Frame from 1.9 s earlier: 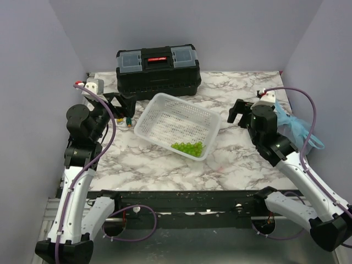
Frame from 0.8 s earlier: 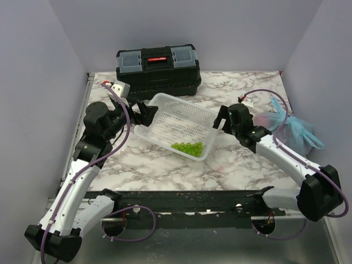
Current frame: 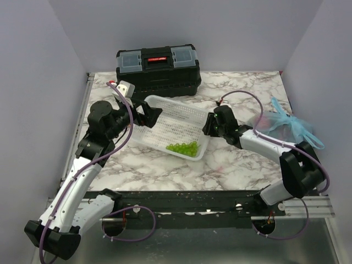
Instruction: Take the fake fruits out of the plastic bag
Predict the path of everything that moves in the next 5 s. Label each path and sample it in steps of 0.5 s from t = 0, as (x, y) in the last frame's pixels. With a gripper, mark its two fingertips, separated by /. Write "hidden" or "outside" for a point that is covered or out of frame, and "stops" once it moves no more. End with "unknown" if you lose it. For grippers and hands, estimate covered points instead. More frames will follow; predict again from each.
white plastic basket: (171, 128) (158, 136) stops
green grape bunch: (184, 148) (175, 153) stops
light blue plastic bag: (285, 130) (285, 130) (285, 130) (283, 133) (283, 134) (281, 134) (241, 131) (226, 137) (225, 138) stops
robot's left gripper: (143, 101)/(161, 108) (144, 101)/(162, 109) (145, 102)/(163, 110) (147, 102)/(165, 111) (149, 103)/(166, 111) (152, 104)/(169, 113) (155, 106)/(171, 114) (158, 109)/(174, 117) (161, 111)/(176, 120) (183, 124)/(196, 130) (210, 131)/(221, 138)
robot's right gripper: (203, 130)/(209, 130) (187, 126)/(201, 125) (241, 104)/(257, 114) (272, 111)/(284, 127) (272, 119)/(281, 129) (269, 124)/(269, 124) (226, 133)/(226, 133) (207, 142)/(211, 143) (212, 134)/(226, 138) (232, 126)/(240, 129) (228, 123)/(235, 125)

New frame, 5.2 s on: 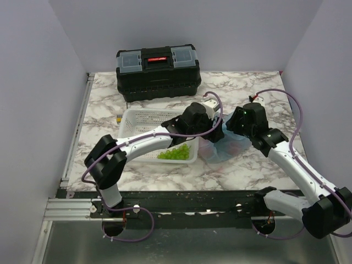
robot's left gripper: (213, 129)/(223, 135) (217, 135)/(220, 137) (218, 137)/(218, 137) (219, 138)/(219, 138) (216, 143)/(216, 143) (210, 149)/(212, 150) (219, 129)/(227, 136) (222, 135)/(224, 136) (216, 141)/(216, 141) (218, 141)/(218, 141) (219, 141)/(219, 141)
robot's right gripper: (228, 123)/(236, 125) (223, 123)/(232, 126) (221, 125)/(230, 127) (224, 126)/(227, 127) (233, 122)/(233, 122) (240, 118)/(240, 118) (240, 118)/(240, 118) (240, 119)/(240, 119) (249, 119)/(249, 119) (238, 119)/(245, 122) (227, 131)/(234, 133)

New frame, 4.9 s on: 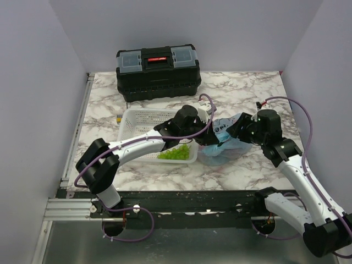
light blue plastic bag: (224, 140) (224, 140) (223, 140) (226, 140) (227, 139) (225, 139) (224, 139) (228, 140) (230, 137) (229, 132) (228, 135)
robot's left gripper: (219, 141)/(219, 141) (219, 140)/(219, 140) (220, 140)/(220, 140) (215, 142)/(215, 142) (214, 142)/(214, 142) (215, 142)/(215, 142) (215, 142)/(215, 142) (214, 141)/(214, 141) (214, 140)/(214, 140) (216, 133)/(216, 133) (218, 138)/(218, 138)
robot's right gripper: (227, 129)/(236, 132) (231, 133)/(237, 135) (234, 135)/(235, 135) (251, 121)/(251, 121) (250, 116)/(255, 118) (233, 129)/(243, 133) (230, 129)/(233, 131) (255, 116)/(255, 116) (247, 98)/(247, 98) (249, 81)/(249, 81) (243, 93)/(255, 96)

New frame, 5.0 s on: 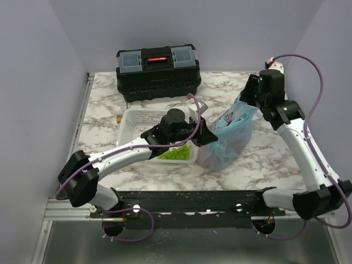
robot's left gripper: (218, 138)/(218, 138) (218, 139)/(218, 139) (218, 140)/(218, 141) (208, 137)/(215, 144) (205, 137)/(213, 155) (198, 122)/(211, 133) (217, 129)/(228, 136) (228, 120)/(228, 120) (226, 101)/(226, 101) (218, 109)/(220, 109) (199, 116)/(208, 122)
robot's right gripper: (243, 92)/(254, 96) (242, 110)/(256, 112) (232, 120)/(232, 120) (221, 132)/(221, 132) (212, 142)/(213, 141) (212, 154)/(214, 153) (213, 158)/(214, 158) (214, 159)/(215, 159) (214, 168)/(215, 169) (217, 156)/(223, 157) (227, 135)/(236, 137)

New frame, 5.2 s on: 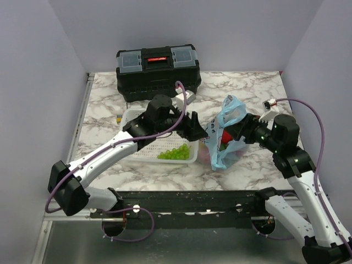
light blue plastic bag: (225, 135) (227, 135) (228, 136) (228, 136) (228, 136) (229, 135) (229, 135) (233, 133) (238, 133) (238, 137) (240, 137)
red fake fruit cluster: (229, 135) (230, 135) (230, 135) (231, 133) (232, 133) (232, 133) (233, 132) (239, 131) (245, 133) (246, 137) (246, 137)
robot's left gripper: (199, 127)/(208, 134) (211, 143)/(218, 157) (217, 153)/(222, 163) (208, 158)/(210, 162) (211, 149)/(220, 167) (204, 156)/(221, 166) (213, 162)/(218, 163) (206, 144)/(206, 144) (201, 109)/(201, 109) (195, 127)/(197, 128) (194, 134)/(207, 143)
robot's right gripper: (225, 128)/(236, 129) (216, 117)/(224, 116) (216, 118)/(218, 117) (233, 110)/(234, 110) (236, 112)/(236, 112) (237, 112)/(238, 112) (244, 109)/(244, 109) (268, 90)/(268, 90) (286, 76)/(286, 76) (282, 108)/(282, 109) (281, 106)/(282, 106)

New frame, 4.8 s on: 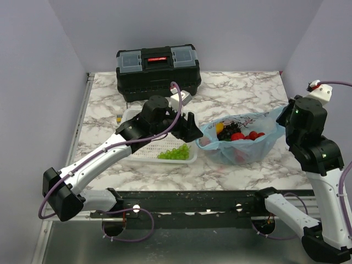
light blue plastic bag: (240, 137) (240, 137) (239, 137) (235, 136) (240, 140) (235, 138) (235, 139) (233, 140) (232, 142) (232, 145) (232, 145)
red fake fruit cluster: (246, 137) (246, 137) (246, 137) (242, 140) (244, 145) (241, 146) (241, 146) (241, 146) hidden (231, 160) (232, 161)
yellow fake fruit: (218, 129) (218, 129) (218, 129) (215, 131) (217, 136) (215, 133) (215, 133) (215, 133) (217, 133) (218, 134) hidden
dark grape bunch: (229, 131) (229, 131) (229, 131) (227, 135) (228, 139) (226, 138) (226, 138) (226, 138) hidden (227, 137) hidden
robot's left gripper: (193, 127)/(203, 134) (194, 136)/(207, 144) (202, 134)/(206, 136) (186, 124)/(186, 124) (189, 133)/(189, 133) (192, 130)/(192, 130) (194, 136)/(194, 136) (193, 137)/(193, 137) (194, 133)/(194, 133) (192, 136)/(192, 136) (191, 140)/(191, 140)
robot's right gripper: (285, 107)/(286, 108) (280, 106)/(280, 106) (280, 106)/(281, 107) (301, 107)/(301, 107) (305, 109)/(306, 109) (277, 111)/(295, 118) (261, 109)/(280, 110) (226, 133)/(235, 135) (213, 164)/(222, 165) (215, 157)/(226, 159) (227, 145)/(238, 148)

